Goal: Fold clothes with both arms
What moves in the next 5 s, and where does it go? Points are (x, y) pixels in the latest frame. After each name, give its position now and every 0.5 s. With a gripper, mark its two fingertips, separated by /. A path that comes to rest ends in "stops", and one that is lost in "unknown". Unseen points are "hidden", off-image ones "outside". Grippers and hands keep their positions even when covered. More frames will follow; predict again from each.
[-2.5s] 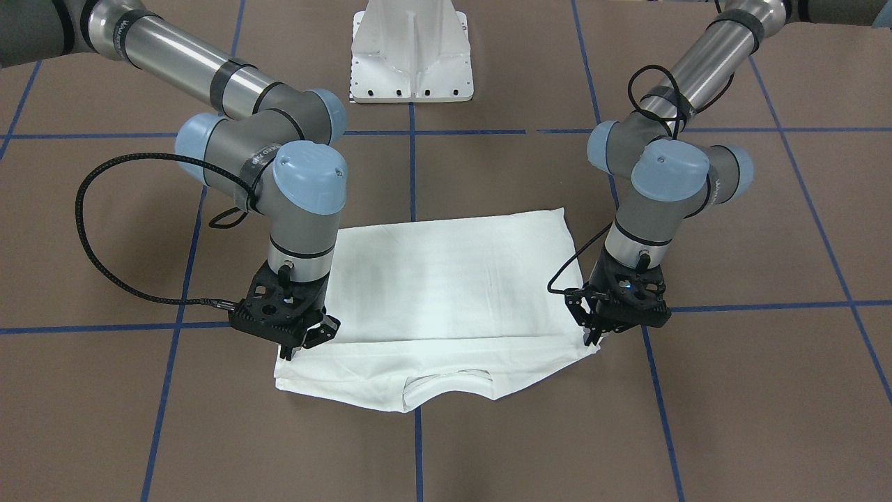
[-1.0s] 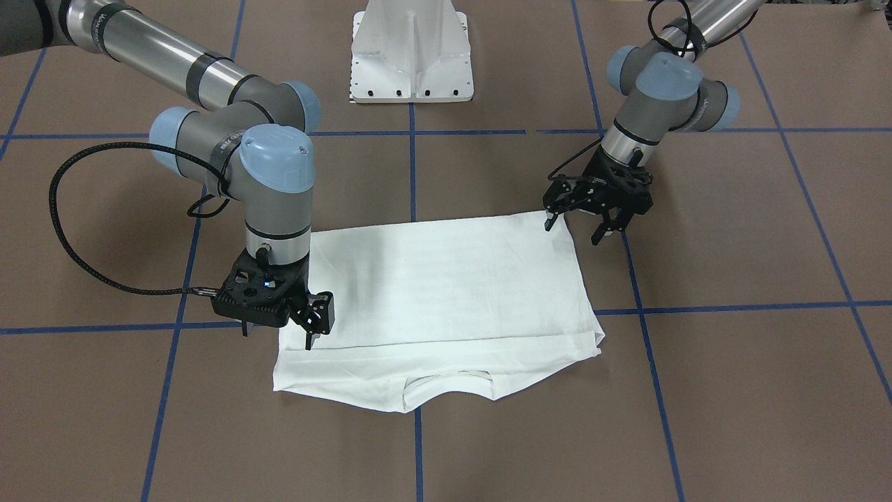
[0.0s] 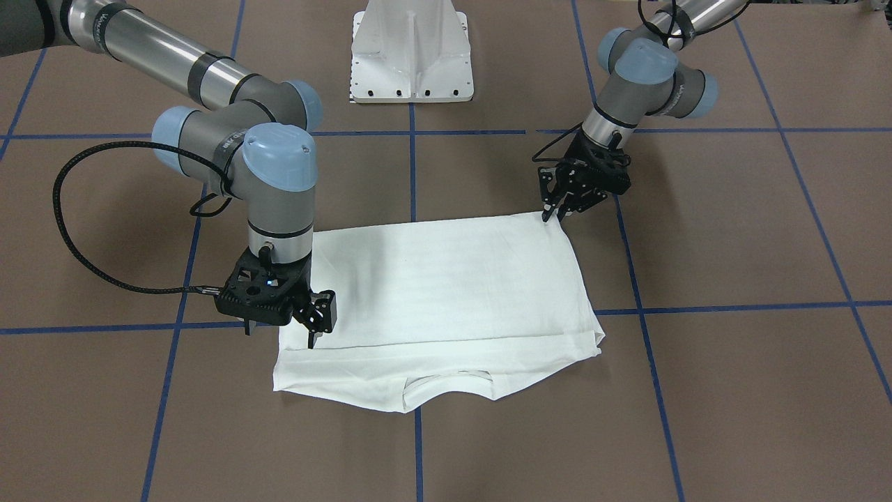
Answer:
white shirt: (436, 307) (476, 311) (517, 316) (535, 335) (546, 354) (546, 354) (546, 354) (546, 354) (528, 347) (497, 336) (466, 325)
robot's left gripper: (555, 223)/(542, 219) (568, 219)/(567, 218) (658, 278)/(656, 278) (694, 402)/(692, 401) (712, 410)/(678, 401) (729, 388)/(670, 369) stops
robot's right gripper: (309, 345)/(253, 332) (313, 341)/(257, 329) (325, 332)/(269, 321) (346, 318)/(290, 310) (377, 312)/(323, 306) (436, 341)/(388, 338) (443, 349)/(411, 348) (440, 348)/(413, 348) (434, 349)/(418, 349) (413, 334)/(412, 334) (369, 273)/(368, 273)

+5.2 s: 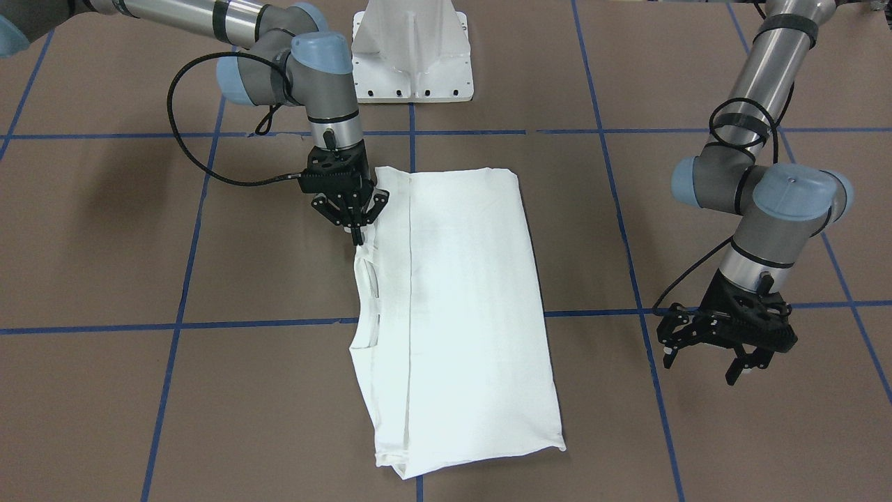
white shirt: (454, 321) (442, 311) (433, 305) stops
robot's left gripper: (726, 380)/(668, 365) (724, 380)/(666, 364) (721, 379)/(663, 363) (706, 361)/(651, 341) (706, 354)/(652, 334) stops
robot's right gripper: (360, 247)/(360, 247) (346, 226)/(345, 226) (362, 221)/(333, 222) (398, 224)/(348, 222) (409, 224)/(362, 222) (408, 219)/(362, 217) (402, 215)/(356, 212) (393, 213)/(348, 209) (366, 201)/(321, 195) (327, 189)/(280, 183) (354, 180)/(305, 178)

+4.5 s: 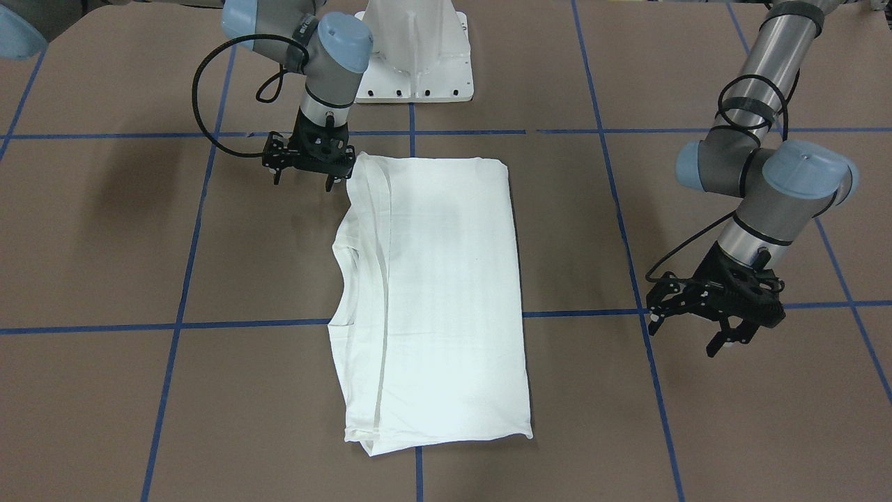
robot's right gripper: (326, 189)/(279, 183) (355, 179)/(307, 178) (396, 185)/(349, 187) (402, 186)/(363, 187) (395, 172)/(372, 174) (393, 166)/(373, 168) (382, 166)/(382, 166) (351, 157)/(351, 157) (326, 157)/(325, 157) (348, 167)/(316, 166) (359, 199)/(309, 201)

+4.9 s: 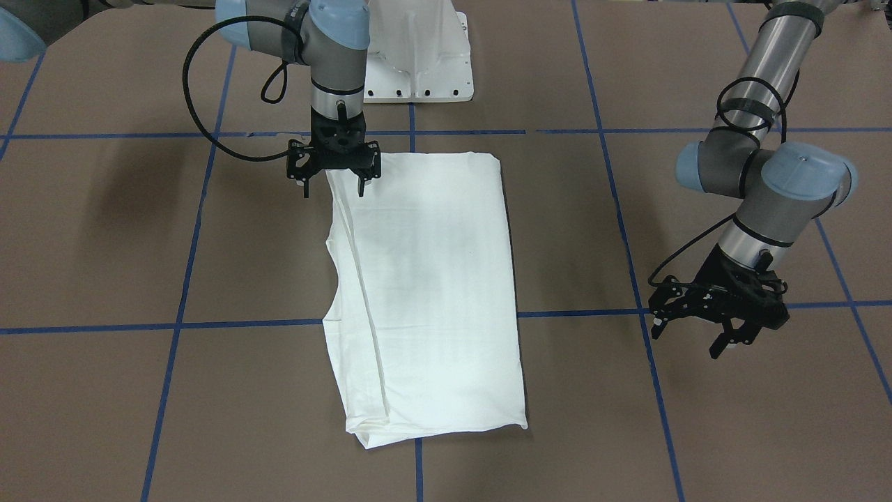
robot's left gripper: (710, 354)/(655, 336) (710, 354)/(656, 336) (710, 354)/(656, 336) (708, 354)/(655, 336) (700, 349)/(646, 331) (639, 287)/(592, 266) (576, 187)/(536, 165) (528, 163)/(492, 146) (509, 170)/(475, 156) (506, 170)/(474, 157) (497, 165)/(470, 153)
robot's right gripper: (358, 194)/(308, 195) (357, 219)/(309, 220) (340, 229)/(291, 230) (270, 263)/(216, 263) (268, 270)/(210, 273) (315, 220)/(261, 223) (354, 156)/(307, 160) (358, 141)/(313, 145) stops

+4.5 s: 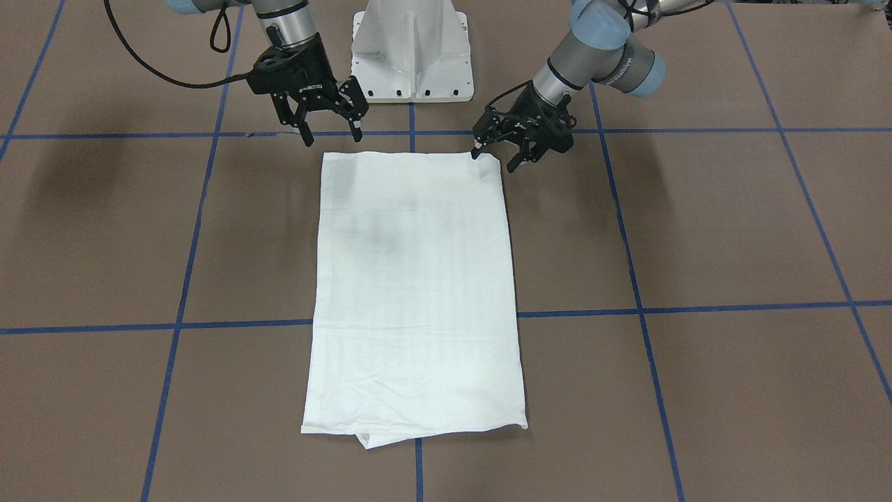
robot's left gripper: (506, 170)/(474, 157) (497, 164)/(470, 153) (490, 163)/(471, 155) (485, 163)/(476, 159) (493, 168)/(478, 162) (507, 169)/(481, 158) (512, 169)/(484, 157) (502, 169)/(477, 159) (486, 170)/(478, 166) stops
robot's right gripper: (358, 142)/(313, 146) (357, 142)/(313, 146) (357, 143)/(312, 147) (357, 143)/(312, 147) (355, 145)/(311, 148) (355, 145)/(311, 148) (355, 145)/(310, 149) (355, 145)/(311, 149) (355, 146)/(310, 149) (357, 153)/(322, 147) (371, 169)/(342, 158)

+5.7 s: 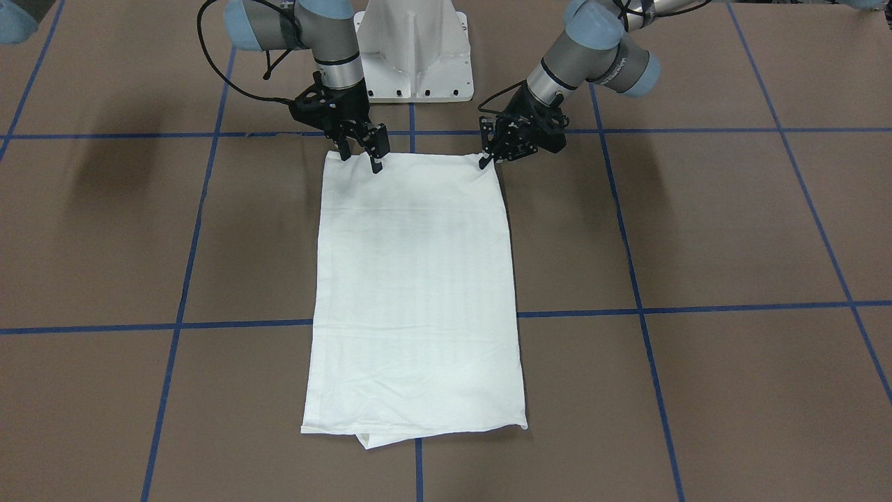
white shirt: (415, 300) (415, 301) (415, 301) (415, 301) (416, 290) (418, 265) (419, 240) (416, 196) (416, 191) (419, 217) (422, 238)
robot's left gripper: (483, 168)/(481, 167) (484, 168)/(482, 167) (483, 168)/(480, 167) (482, 168)/(480, 167) (482, 168)/(480, 167) (481, 166)/(479, 165) (471, 121)/(469, 120) (474, 53)/(471, 51) (476, 92)/(474, 91) (491, 159)/(488, 158) (502, 220)/(499, 219)
robot's right gripper: (377, 173)/(349, 161) (382, 175)/(361, 166) (377, 177)/(360, 169) (376, 177)/(355, 167) (375, 177)/(355, 167) (365, 174)/(364, 174) (356, 145)/(355, 144) (335, 70)/(335, 70) (356, 107)/(355, 107) (362, 172)/(361, 172) (363, 216)/(362, 215)

